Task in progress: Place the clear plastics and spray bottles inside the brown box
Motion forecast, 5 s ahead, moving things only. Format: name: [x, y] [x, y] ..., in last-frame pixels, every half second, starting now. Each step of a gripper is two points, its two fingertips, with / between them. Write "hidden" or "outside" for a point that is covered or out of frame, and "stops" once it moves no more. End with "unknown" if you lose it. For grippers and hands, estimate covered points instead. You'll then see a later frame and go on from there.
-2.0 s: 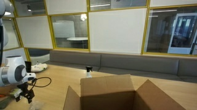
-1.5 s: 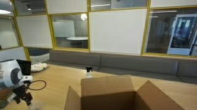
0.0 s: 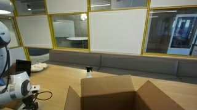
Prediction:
clear plastic air pillow: [36, 107] [37, 107] [50, 97] [69, 81] [86, 68] [98, 65] [110, 75] [117, 95] [115, 104] [113, 108] [113, 106]
gripper: outside [38, 108]/[36, 108] [52, 97]/[51, 97] [72, 83]/[71, 82] [90, 70]/[89, 70] [103, 66]/[103, 66] [116, 76]/[114, 76] [123, 104]/[122, 102] outside outside outside

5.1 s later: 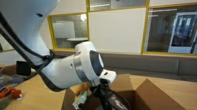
clear plastic air pillow: [113, 106] [104, 106] stops
gripper: outside/[107, 109] [112, 96]/[106, 88] [103, 72]/[97, 68] [96, 69]/[91, 66] [89, 78]/[85, 74] [90, 75]/[87, 71] [91, 71]/[89, 67] [91, 68]/[89, 64] [90, 70]/[89, 66] [90, 72]/[89, 68] [90, 74]/[89, 70]

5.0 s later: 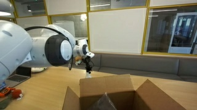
spray bottle with yellow label: [89, 76] [89, 77] [90, 77] [95, 70] [101, 64] [108, 58] [115, 51] [119, 61] [121, 77] [124, 93] hidden
gripper: [90, 74]/[89, 70] [90, 73]/[89, 72] [91, 73]/[90, 72] [96, 66]/[95, 65] [102, 57]/[101, 56] [108, 50]/[107, 50] [113, 36]/[112, 38] [111, 33]/[110, 35] [112, 52]/[110, 53] [122, 74]/[119, 72] [134, 83]/[124, 77]

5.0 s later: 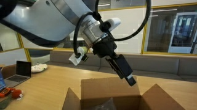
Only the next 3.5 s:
gripper: [134, 83]/[124, 77] [135, 81]/[123, 75] [138, 69]/[123, 69] [117, 61]/[101, 62] [91, 82]/[79, 70] [84, 70]/[72, 61] [78, 75]/[63, 68] [78, 77]/[63, 71]

